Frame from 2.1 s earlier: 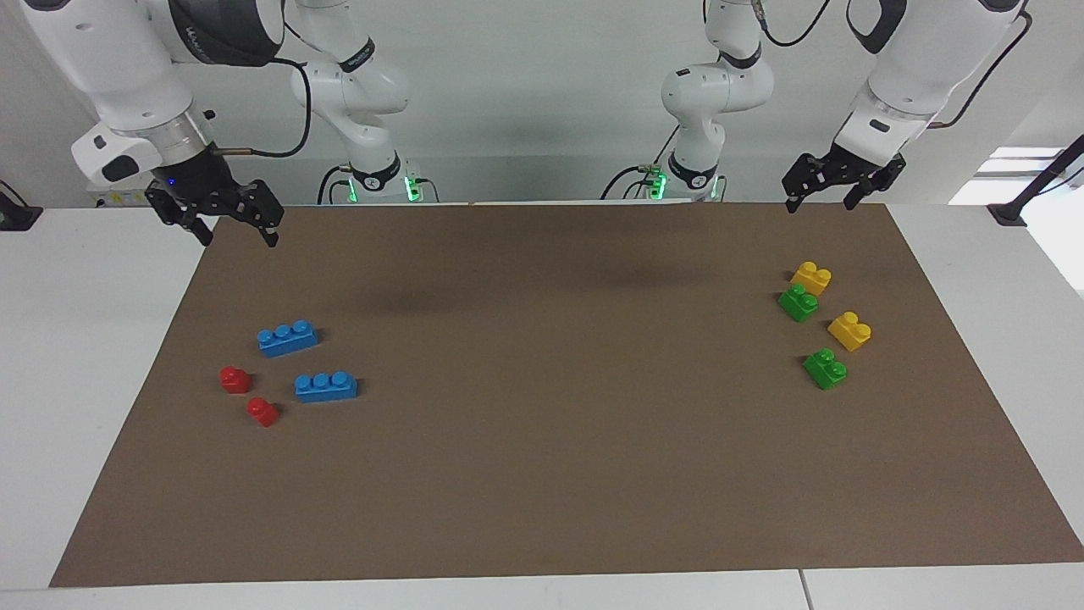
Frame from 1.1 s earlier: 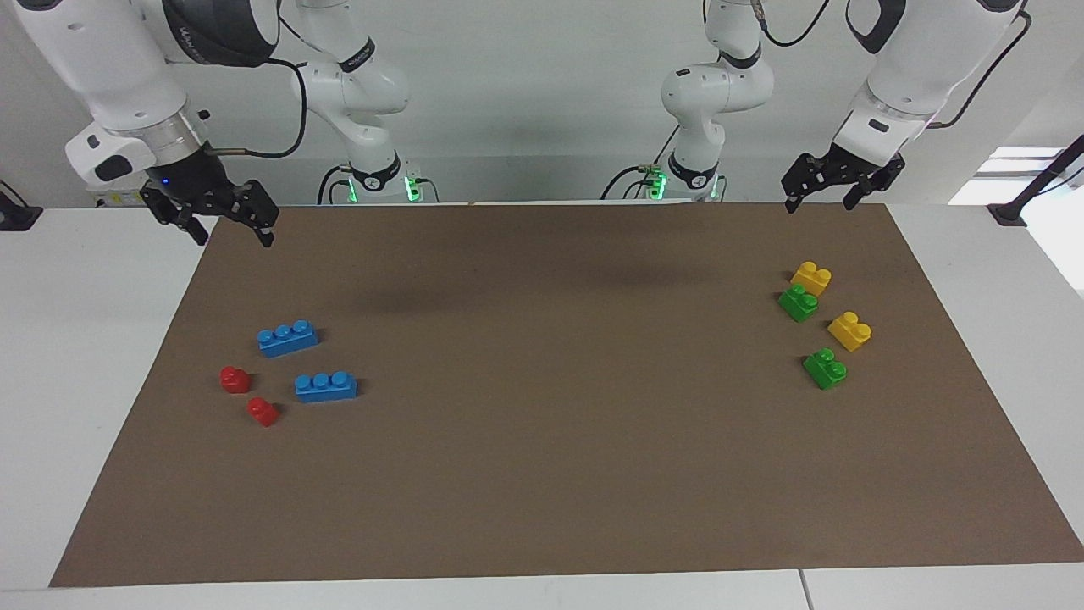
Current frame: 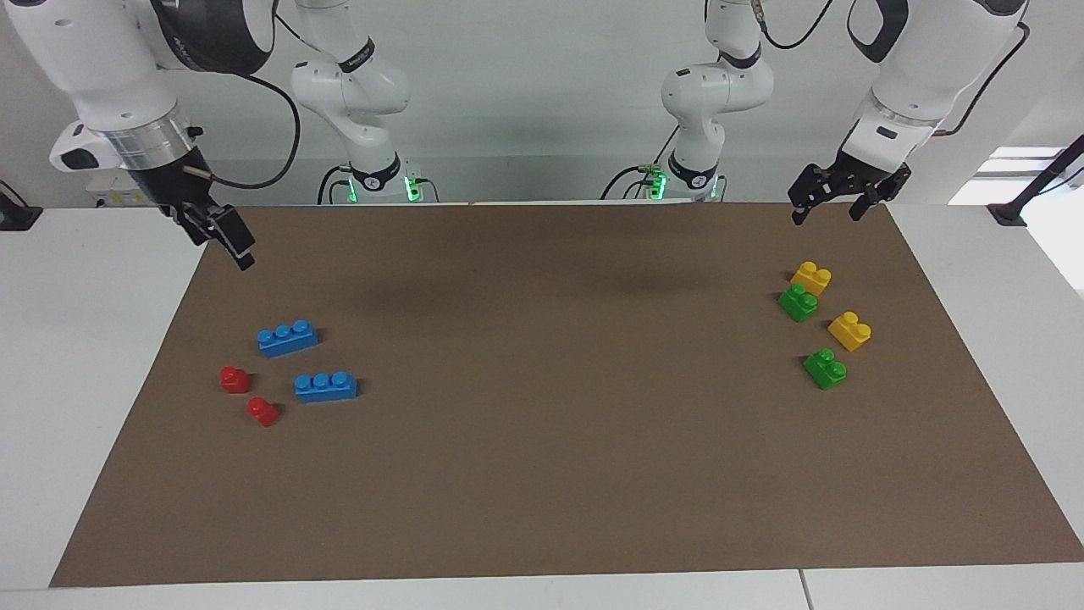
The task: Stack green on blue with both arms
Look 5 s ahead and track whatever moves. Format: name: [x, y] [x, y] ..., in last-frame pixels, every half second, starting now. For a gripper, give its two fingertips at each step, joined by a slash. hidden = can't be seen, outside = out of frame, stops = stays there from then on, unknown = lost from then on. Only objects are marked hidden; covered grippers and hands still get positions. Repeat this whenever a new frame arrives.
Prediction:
robot's left gripper: [800, 220]/[854, 215] [803, 231]/[849, 218] [808, 244]/[849, 227] [815, 265]/[850, 245] [820, 309]/[848, 285] [820, 340]/[847, 316] [826, 359]/[857, 335] [824, 383]/[854, 360] [825, 394]/[854, 371] stops
robot's right gripper: [204, 243]/[246, 265] [254, 269]/[260, 309] [263, 316]/[257, 362] [275, 338]/[270, 384] [291, 352]/[284, 397] [301, 368]/[293, 412] [303, 371]/[296, 414] [309, 373]/[302, 416] stops

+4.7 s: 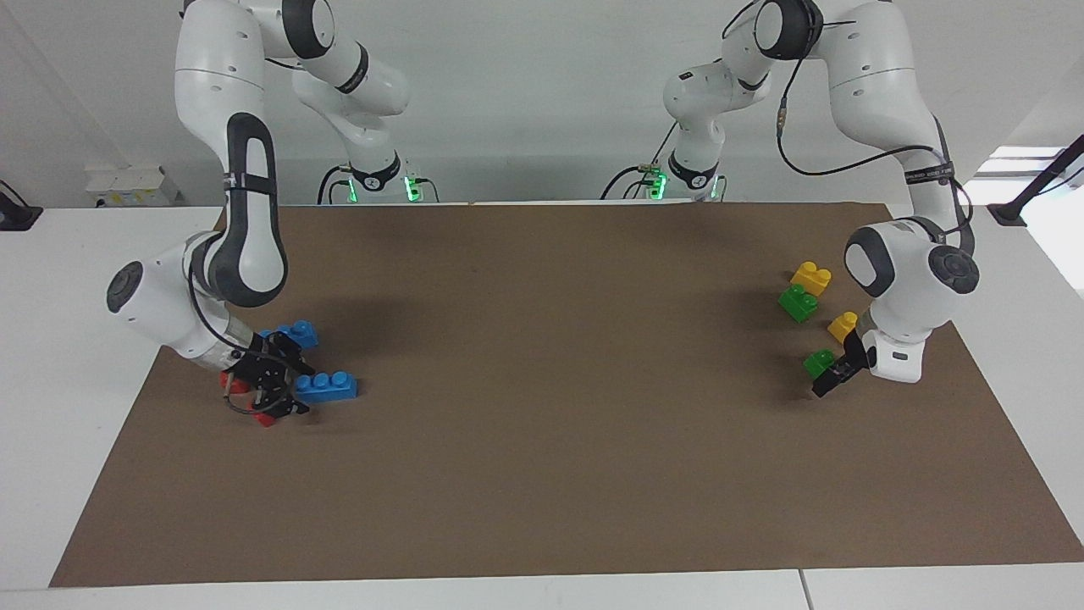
long blue brick: [325, 386] [325, 386] [325, 389] [331, 397] [363, 405] [424, 401] [480, 385] [523, 371] [542, 359] stops
green brick: [825, 368] [825, 368] [825, 368] [823, 368] [820, 368] [818, 368] [800, 345] [731, 327] [648, 319] [596, 313] [574, 322]
robot's left gripper: [821, 392]/[851, 371] [820, 392]/[847, 373] [820, 392]/[842, 376] [821, 391]/[840, 378] [824, 389]/[836, 381] [824, 389]/[835, 381] [820, 370]/[829, 360] [751, 349]/[755, 334] [660, 335]/[659, 320] [610, 327]/[608, 313] [593, 338]/[591, 324]
robot's right gripper: [311, 377]/[306, 412] [310, 382]/[304, 412] [314, 386]/[309, 411] [320, 396]/[317, 411] [347, 405]/[345, 420] [407, 400]/[404, 416] [470, 378]/[468, 395] [507, 369]/[504, 385] [530, 354]/[530, 369] [527, 360]/[527, 374] [528, 362]/[527, 376]

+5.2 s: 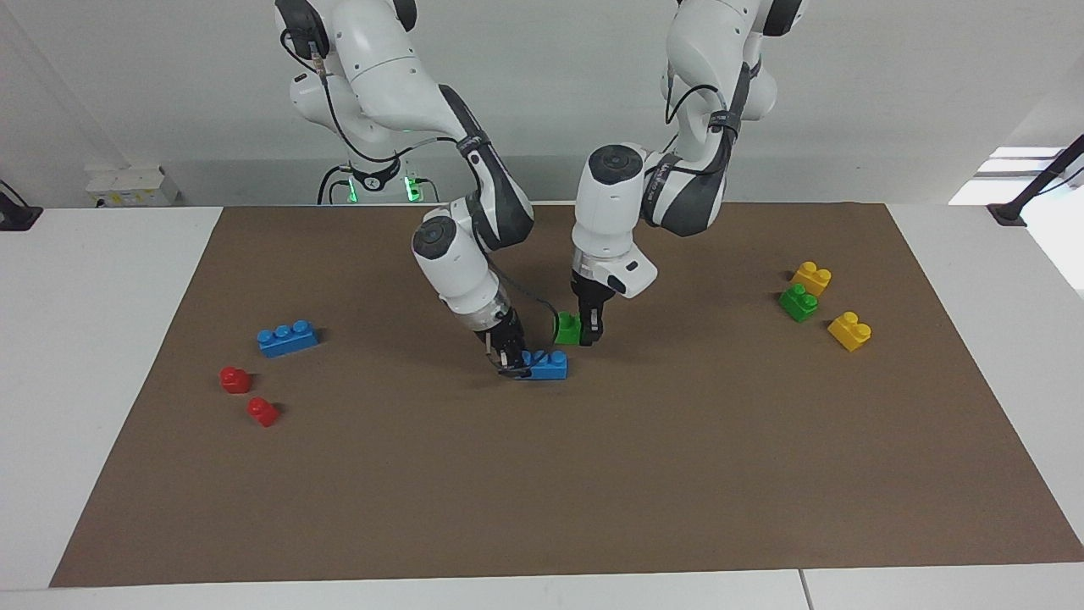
green brick: [567, 329] [552, 341] [549, 346] [549, 350] [549, 355] stops
robot's left gripper: [587, 345]/[585, 332] [571, 356]/[570, 343] [568, 362]/[567, 349] [566, 367]/[566, 354] [566, 373]/[566, 356] [579, 379]/[583, 343] [626, 384]/[634, 348] [673, 388]/[695, 354] [749, 373]/[786, 345] [789, 336]/[842, 321] [798, 287]/[855, 280]
robot's right gripper: [528, 363]/[528, 377] [528, 364]/[528, 378] [529, 365]/[528, 379] [529, 365]/[528, 379] [529, 365]/[528, 379] [529, 367]/[528, 381] [527, 359]/[526, 388] [517, 364]/[514, 395] [474, 358]/[476, 398] [391, 324]/[414, 355] [278, 295]/[321, 307]

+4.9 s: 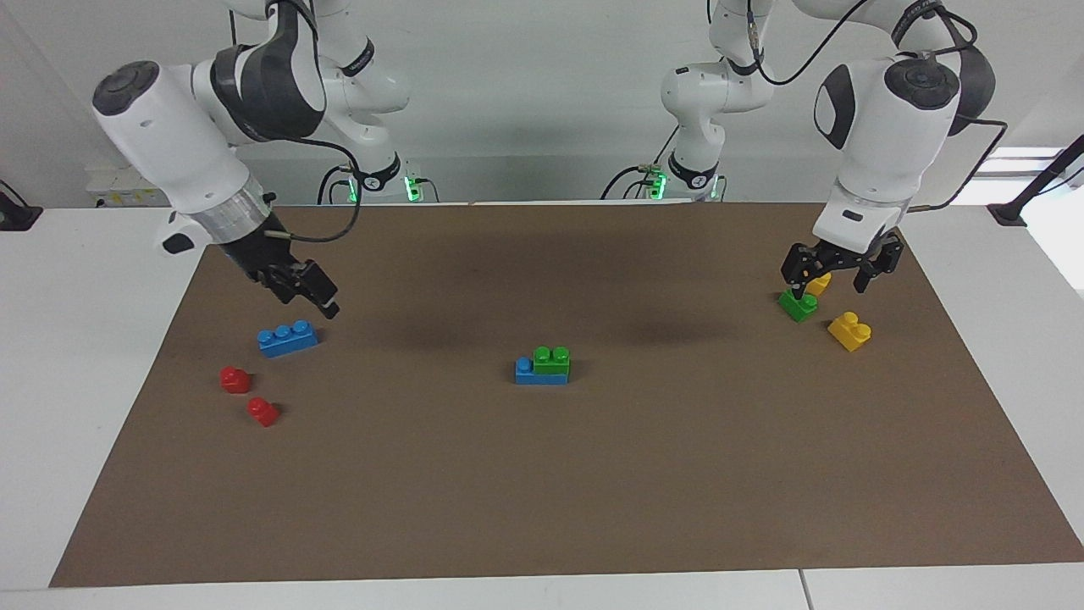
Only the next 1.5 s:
robot's left gripper: [801, 294]/[858, 287] [779, 248]/[833, 245] stops
robot's right gripper: [292, 301]/[333, 315] [239, 279]/[294, 286] [242, 273]/[297, 279] [235, 259]/[291, 266]

